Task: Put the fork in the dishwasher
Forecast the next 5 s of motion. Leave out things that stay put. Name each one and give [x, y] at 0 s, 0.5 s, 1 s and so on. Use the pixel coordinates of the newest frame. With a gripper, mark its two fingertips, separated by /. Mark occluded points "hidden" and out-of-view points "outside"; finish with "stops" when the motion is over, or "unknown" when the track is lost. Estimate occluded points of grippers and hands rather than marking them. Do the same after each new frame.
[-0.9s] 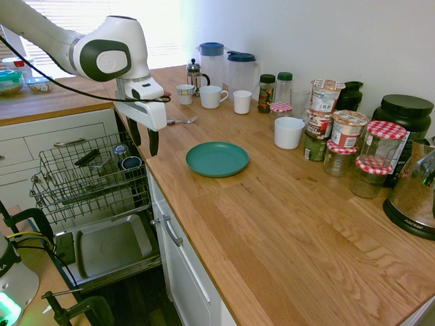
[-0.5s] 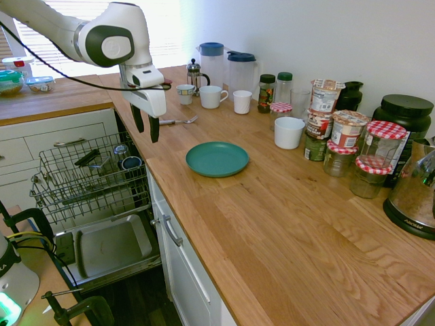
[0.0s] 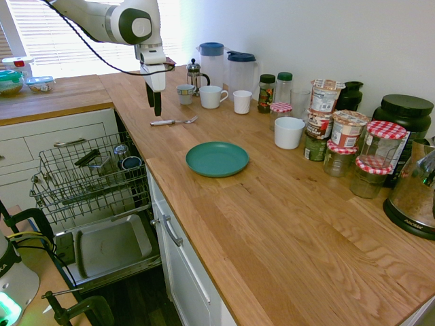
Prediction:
silver fork: [174, 122] [174, 122] [174, 122] [174, 122] [174, 122] [174, 121] [174, 121] [169, 112] [138, 102] [117, 110] [90, 136]
gripper: [158, 116]/[152, 107] [171, 110]/[168, 103] [176, 117]/[175, 111] [176, 123]/[174, 117] [175, 124]/[174, 118] [175, 123]/[174, 120] [174, 123]/[174, 121] [170, 112]/[170, 111] [136, 101]/[136, 101] [122, 102]/[122, 102] [86, 125]/[86, 124]

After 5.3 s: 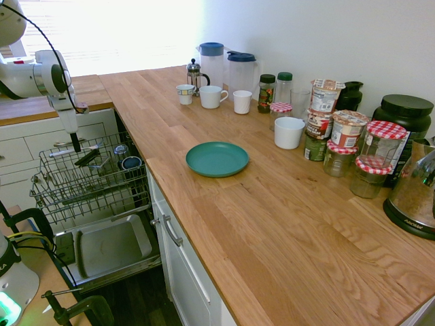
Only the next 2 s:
silver fork: [75, 150] [82, 174] [88, 185] [91, 196] [91, 196]
gripper: [78, 145]/[78, 144] [83, 171]/[83, 171] [89, 181]/[89, 181] [90, 184]/[90, 183] [92, 181]/[91, 177]

